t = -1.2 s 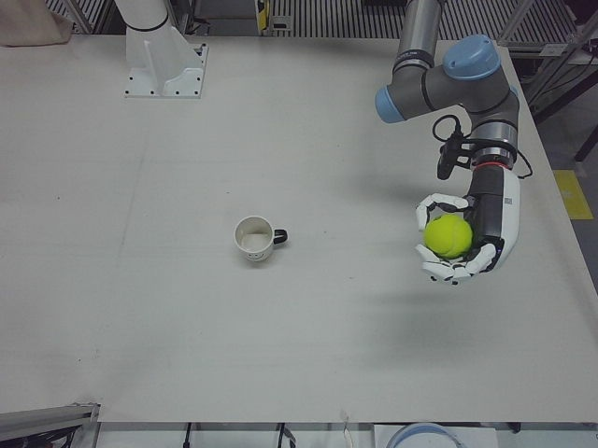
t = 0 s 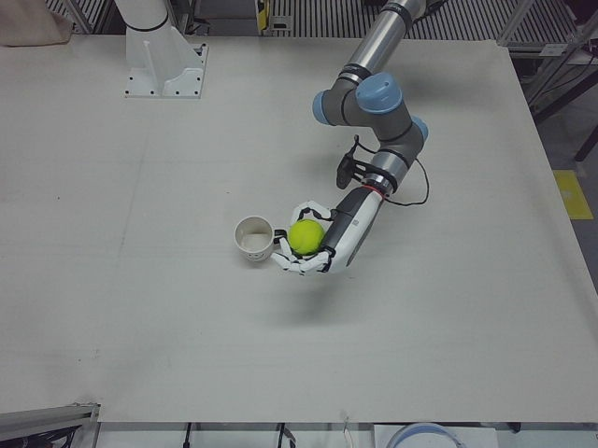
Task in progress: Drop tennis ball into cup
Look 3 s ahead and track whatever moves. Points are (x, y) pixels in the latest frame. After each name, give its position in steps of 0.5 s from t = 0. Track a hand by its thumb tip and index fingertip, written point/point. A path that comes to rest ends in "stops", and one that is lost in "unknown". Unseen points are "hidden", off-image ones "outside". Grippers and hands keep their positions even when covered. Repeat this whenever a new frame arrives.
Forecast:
yellow tennis ball: (306, 237) (264, 230) (259, 227) (261, 226) (260, 229) (258, 237) (256, 243)
white robot hand: (292, 226)/(281, 239) (253, 219)/(242, 230) (246, 216)/(234, 236) (246, 214)/(230, 244) (269, 222)/(252, 252) (313, 236)/(296, 261) (347, 247)/(329, 268)

